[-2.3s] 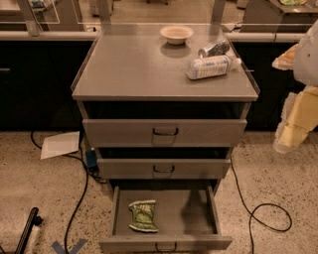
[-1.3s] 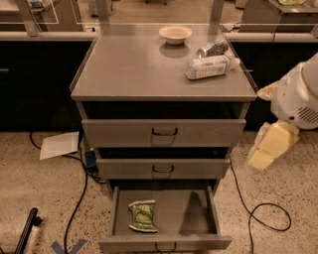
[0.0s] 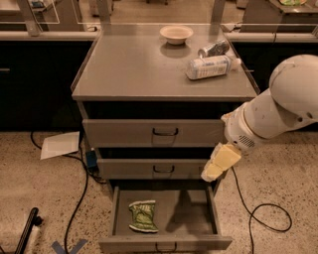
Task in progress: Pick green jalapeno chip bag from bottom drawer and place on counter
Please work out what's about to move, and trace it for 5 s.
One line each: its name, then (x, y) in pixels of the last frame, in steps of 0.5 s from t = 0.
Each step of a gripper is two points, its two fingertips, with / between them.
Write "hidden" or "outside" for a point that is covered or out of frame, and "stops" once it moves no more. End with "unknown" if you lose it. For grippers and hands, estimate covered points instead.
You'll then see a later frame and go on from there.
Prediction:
robot gripper with yellow fingers: (205, 179)/(222, 118) (185, 199)/(207, 147) (163, 209)/(190, 164) (151, 204)/(180, 163) (150, 199)/(181, 160) (149, 213)/(182, 177) (143, 226)/(176, 195) (137, 231)/(170, 202) (133, 233)/(167, 207) (131, 234)/(164, 209) (130, 234)/(163, 212)

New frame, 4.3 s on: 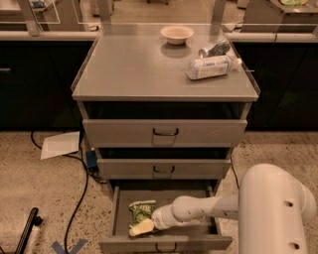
green jalapeno chip bag: (143, 216) (143, 216) (143, 216) (143, 216) (143, 216) (141, 218) (139, 220) (139, 221) (142, 218) (149, 216) (159, 215)
robot gripper with yellow fingers: (131, 234)/(165, 208) (130, 234)/(163, 211) (127, 231)/(159, 210) (124, 228)/(155, 209) (122, 228)/(152, 209) (125, 227)/(145, 214) (128, 226)/(139, 218) (131, 224)/(135, 220) (135, 221)/(139, 216) (143, 219)/(147, 213) (153, 217)/(157, 212)

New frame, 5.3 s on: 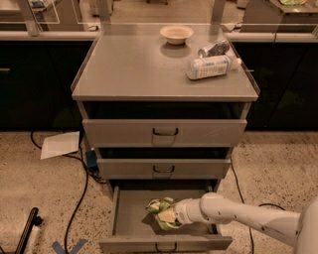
green jalapeno chip bag: (163, 214) (155, 215) (147, 216) (143, 215) (143, 210) (143, 197) (142, 174) (140, 157) (137, 160) (141, 145) (142, 125)
robot gripper with yellow fingers: (158, 216)/(162, 210) (149, 218)/(154, 212) (141, 220)/(145, 214) (138, 220)/(143, 213) (137, 215)/(143, 208) (137, 203)/(144, 195) (136, 181)/(144, 173) (134, 166)/(142, 157) (130, 169)/(139, 160) (135, 154)/(144, 144) (137, 134)/(146, 125)

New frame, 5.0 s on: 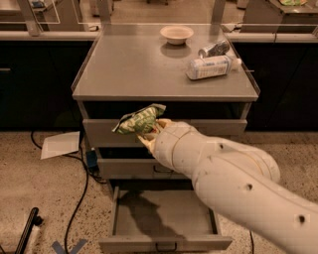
green jalapeno chip bag: (142, 125) (135, 107) (129, 87) (129, 85) (133, 79) (142, 63) (148, 52) (149, 49) (149, 47) (152, 43) (155, 39)
robot gripper with yellow fingers: (137, 134)/(146, 125) (130, 115)/(138, 105) (124, 95)/(132, 85) (125, 93)/(132, 83) (129, 88)/(136, 76) (139, 71)/(145, 59) (144, 59)/(151, 47) (145, 55)/(151, 44) (144, 53)/(151, 42) (142, 60)/(154, 37) (139, 67)/(158, 32)

